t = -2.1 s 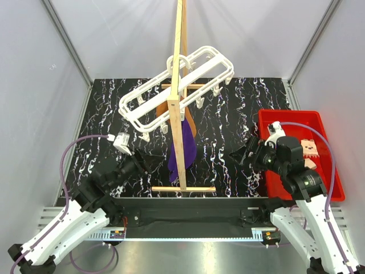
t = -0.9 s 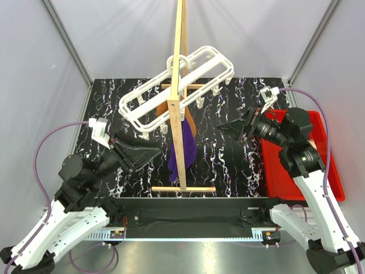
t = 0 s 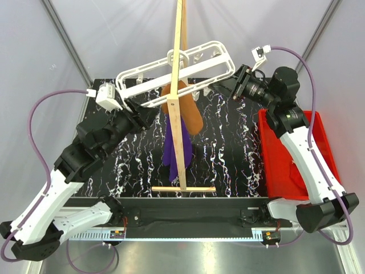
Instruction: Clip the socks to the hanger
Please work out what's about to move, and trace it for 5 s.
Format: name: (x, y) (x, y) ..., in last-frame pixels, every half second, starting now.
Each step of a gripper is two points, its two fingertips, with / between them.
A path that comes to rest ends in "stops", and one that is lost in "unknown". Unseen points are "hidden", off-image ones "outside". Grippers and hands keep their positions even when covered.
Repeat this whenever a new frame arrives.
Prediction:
purple socks: (177, 145) (179, 141) (181, 137) stops
orange socks: (184, 107) (186, 107) (188, 106) (190, 106) (190, 104) (188, 102) (181, 100) stops
robot's left gripper: (146, 111)/(158, 109) (137, 100)/(151, 97) (135, 110)/(150, 111) (148, 128)/(155, 136) (177, 113)/(184, 116) (182, 109)/(190, 112) (182, 103)/(191, 105) (181, 102)/(191, 104) (181, 101)/(191, 103) (185, 100)/(194, 102) (198, 103)/(204, 102)
robot's right gripper: (209, 85)/(213, 85) (205, 77)/(208, 78) (207, 87)/(213, 86) (210, 96)/(217, 94) (208, 97)/(213, 95) (204, 93)/(209, 89) (201, 95)/(206, 89) (198, 94)/(202, 88) (196, 92)/(198, 88) (193, 92)/(194, 91) (197, 94)/(197, 93)

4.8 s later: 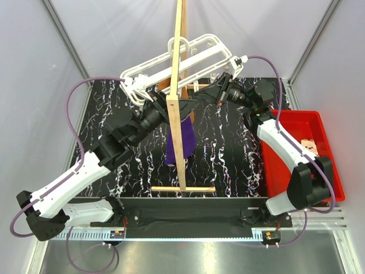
white plastic clip hanger: (176, 70) (179, 70) (175, 71) (176, 70) (178, 69) (173, 71) (169, 74) (169, 75) (169, 76) (170, 78) (171, 79)
wooden stand: (180, 106) (180, 106) (180, 106) (180, 106) (180, 106) (178, 106) (173, 107) (172, 108) (172, 110) stops
purple socks: (180, 135) (181, 134) (179, 135) (178, 135) (178, 135) (177, 136) (172, 139) (173, 139) stops
orange socks: (179, 100) (187, 100) (183, 103) (184, 103) (185, 102) (184, 103) (175, 106) (176, 105) (179, 105) (178, 106) (177, 107)
robot's left gripper: (190, 100)/(198, 101) (195, 104)/(202, 102) (191, 95)/(198, 91) (191, 93)/(195, 86) (192, 93)/(196, 86) (189, 97)/(195, 91) (183, 102)/(188, 97) (184, 109)/(192, 107) (171, 121)/(180, 125) (149, 127)/(166, 130) (130, 142)/(141, 141)
robot's right gripper: (194, 93)/(194, 93) (199, 94)/(200, 94) (199, 97)/(199, 98) (199, 93)/(199, 94) (199, 90)/(199, 91) (199, 94)/(199, 95) (198, 96)/(198, 97) (199, 100)/(199, 101) (199, 100)/(199, 101) (201, 100)/(201, 101) (202, 100)/(206, 103)

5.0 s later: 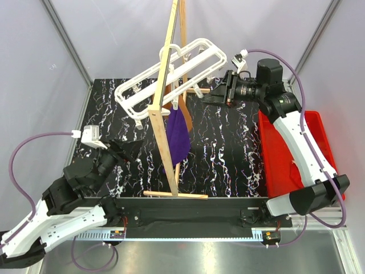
white plastic clip hanger: (171, 79) (172, 79) (174, 78) (173, 78) (173, 79) (173, 78) (173, 78) (173, 77) (178, 71) stops
wooden stand: (171, 112) (171, 112) (171, 112) (171, 112) (171, 112) (171, 112) (171, 112) (171, 110) (174, 105) stops
purple socks: (176, 139) (176, 139) (174, 139) (172, 140) (173, 139) (173, 139) (173, 139) (173, 138) (176, 133) stops
orange socks: (178, 107) (176, 107) (183, 109) (181, 110) (181, 109) (182, 109) (183, 108) (181, 108) (185, 101) (189, 103) (187, 103)
robot's left gripper: (131, 141)/(143, 140) (118, 147)/(130, 145) (114, 145)/(126, 143) (113, 147)/(125, 145) (114, 147)/(126, 144) (115, 133)/(126, 132) (110, 135)/(121, 133) (110, 135)/(122, 133) (110, 135)/(122, 133) (112, 129)/(124, 128) (115, 120)/(127, 119)
robot's right gripper: (202, 99)/(205, 101) (206, 151)/(215, 154) (192, 191)/(200, 191) (188, 195)/(198, 192) (189, 193)/(197, 192) (203, 182)/(211, 181) (197, 196)/(209, 190) (200, 198)/(208, 194) (202, 192)/(208, 189) (200, 190)/(214, 184) (189, 152)/(192, 150)

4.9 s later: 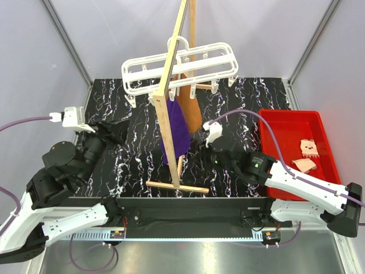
white plastic clip hanger: (180, 70) (180, 70) (180, 69) (183, 66) (183, 65) (180, 71) (180, 73) (178, 71) (176, 67) (177, 60) (179, 54)
purple socks: (176, 131) (177, 131) (178, 129) (183, 123) (192, 118) (193, 120) (192, 120) (191, 120) (189, 118) (189, 111) (193, 97)
orange socks: (186, 103) (188, 102) (188, 99) (184, 94) (180, 94) (171, 111) (167, 110) (166, 102) (162, 97) (163, 81) (164, 74)
robot's left gripper: (116, 120)/(129, 119) (114, 122)/(125, 121) (113, 123)/(125, 123) (114, 123)/(126, 123) (119, 125)/(131, 125) (135, 123)/(147, 124) (138, 115)/(155, 114) (137, 106)/(157, 102) (153, 91)/(160, 89) (159, 64)/(161, 63) (156, 60)/(162, 58)
robot's right gripper: (193, 158)/(197, 157) (163, 129)/(166, 127) (156, 120)/(159, 118) (181, 99)/(185, 99) (202, 90)/(207, 89) (198, 94)/(203, 93) (194, 99)/(200, 97) (192, 97)/(199, 94) (190, 91)/(193, 91) (193, 77)/(193, 77) (193, 67)/(194, 67)

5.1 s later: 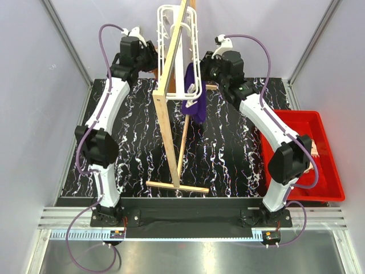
white plastic clip hanger: (179, 54) (183, 60) (181, 60) (180, 60) (178, 59) (179, 59) stops
purple socks: (194, 94) (200, 100) (199, 104) (198, 108) (196, 113) stops
orange socks: (164, 73) (164, 98) (166, 98) (167, 97) (169, 96) (169, 94) stops
robot's left gripper: (156, 62)/(162, 60) (141, 87)/(157, 81) (145, 106)/(158, 103) (154, 106)/(165, 104) (160, 105)/(169, 103) (161, 105)/(169, 104) (161, 106)/(170, 104) (161, 106)/(170, 105) (161, 107)/(170, 105) (158, 118)/(162, 120) (180, 111)/(183, 115)
robot's right gripper: (194, 67)/(195, 67) (196, 80)/(204, 80) (201, 93)/(216, 93) (209, 106)/(227, 105) (206, 121)/(216, 114) (193, 113)/(198, 103) (190, 110)/(193, 102) (191, 109)/(192, 104) (192, 109)/(192, 108) (192, 108)/(193, 106) (191, 110)/(191, 109)

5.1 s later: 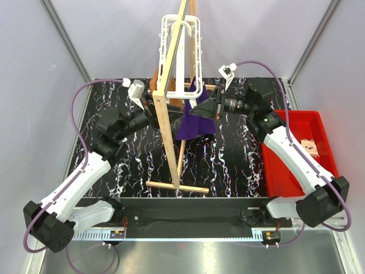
robot's left gripper: (180, 108)/(183, 113) (187, 100)/(191, 110) (187, 105)/(191, 116) (176, 102)/(181, 112) (157, 110)/(164, 117) (154, 90)/(170, 98) (149, 87)/(165, 95) (165, 89)/(176, 97) (168, 89)/(177, 96) stops
robot's right gripper: (190, 111)/(191, 110) (190, 111)/(191, 110) (190, 111)/(191, 110) (190, 111)/(191, 110) (191, 110)/(192, 109) (195, 110)/(195, 109) (196, 110)/(197, 108) (196, 110)/(197, 108) (198, 115)/(207, 107) (185, 128)/(192, 117) (176, 114)/(183, 104)

